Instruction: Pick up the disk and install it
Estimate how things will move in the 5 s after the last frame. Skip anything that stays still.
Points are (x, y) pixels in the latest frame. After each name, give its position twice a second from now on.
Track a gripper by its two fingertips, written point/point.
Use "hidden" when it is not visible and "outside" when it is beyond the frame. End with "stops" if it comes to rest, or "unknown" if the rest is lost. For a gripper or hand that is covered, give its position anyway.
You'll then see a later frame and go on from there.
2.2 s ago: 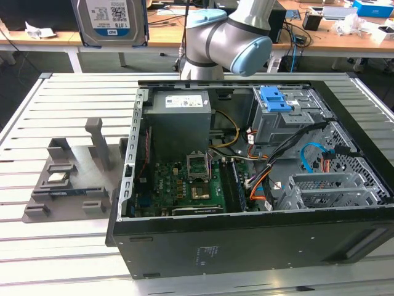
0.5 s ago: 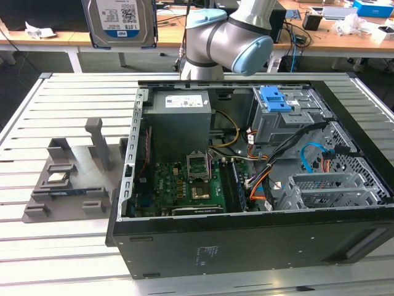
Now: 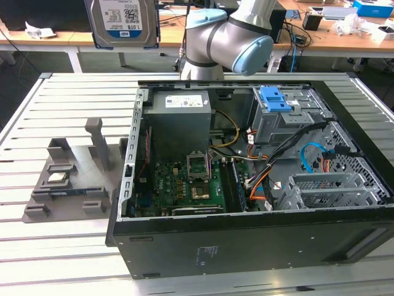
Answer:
hard disk in blue caddy: (120, 0) (123, 0) (126, 0) (131, 1) (136, 1) (142, 2) (147, 3) (151, 5) (155, 6) (158, 8) (160, 9)
gripper: outside outside outside outside outside outside outside outside outside outside outside/(153, 2)

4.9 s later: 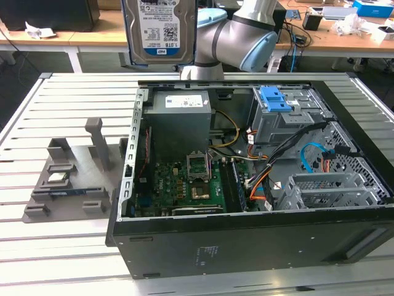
hard disk in blue caddy: (159, 9) (163, 11) (166, 13) (170, 15) (173, 16) (175, 18) (177, 20) (180, 22) (182, 24) (184, 26) (186, 29)
gripper: outside/(152, 1) outside/(155, 3) outside/(158, 5) (163, 1)/(163, 7) (165, 2)/(165, 9) (168, 4)/(168, 11) (170, 6)/(171, 13) (172, 8)/(173, 14) (174, 10)/(175, 16) (177, 12)/(177, 19) (178, 14)/(179, 21)

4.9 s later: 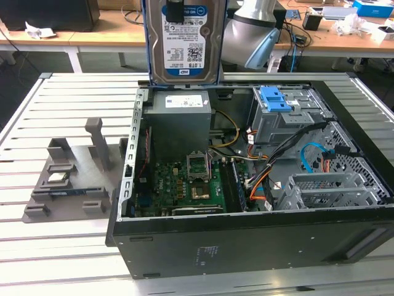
hard disk in blue caddy: (186, 28) (188, 31) (189, 34) (191, 37) (192, 40) (193, 42) (195, 45) (196, 48) (197, 51) (199, 55) (200, 60)
gripper: (178, 14)/(179, 21) (179, 16)/(180, 24) (181, 20)/(182, 28) (182, 22)/(183, 30) (183, 25)/(184, 33) (184, 27)/(185, 36) (185, 30)/(187, 38) (187, 32)/(188, 41) (188, 35)/(190, 44) (189, 38)/(191, 47) (191, 41)/(193, 51)

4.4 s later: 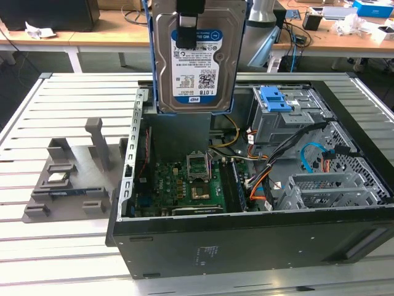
hard disk in blue caddy: (198, 54) (200, 59) (201, 64) (203, 69) (206, 76) (208, 83) (209, 94) (211, 104) (212, 114) (213, 122) (213, 127)
gripper: (189, 37)/(191, 47) (190, 40)/(192, 50) (193, 46)/(195, 56) (194, 51)/(196, 62) (195, 57)/(197, 69) (199, 64)/(201, 76) (201, 72)/(203, 85) (203, 85)/(206, 98) (204, 96)/(207, 110) (204, 102)/(207, 116) (205, 109)/(207, 123)

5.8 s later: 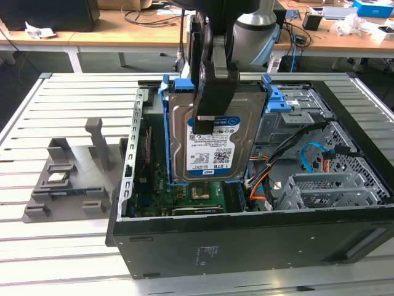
hard disk in blue caddy: (214, 135) (214, 138) (214, 142) (215, 146) (224, 146) (234, 146) (244, 147) (254, 147) (267, 146) (280, 146) (293, 146)
gripper: (205, 116)/(208, 130) (206, 119)/(208, 134) (206, 123)/(209, 138) (206, 126)/(209, 141) (207, 129)/(210, 144) (214, 129)/(217, 144) (228, 129)/(232, 144) (245, 128)/(251, 143) (258, 128)/(264, 143) (270, 128)/(277, 142) (282, 127)/(290, 142)

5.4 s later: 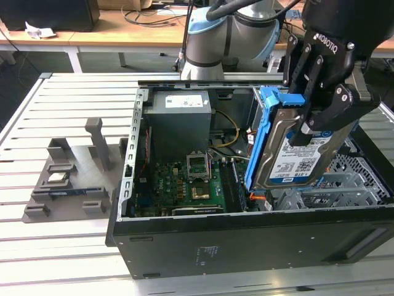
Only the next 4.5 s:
hard disk in blue caddy: (303, 146) (312, 145) (321, 145) (338, 144) (352, 144) (359, 144) (363, 144) (367, 144) stops
gripper: (290, 127)/(298, 142) (302, 127)/(311, 141) (312, 126)/(322, 141) (325, 126)/(335, 140) (340, 126)/(351, 140) (351, 125)/(363, 139) (353, 126)/(364, 140) (359, 126)/(370, 139) stops

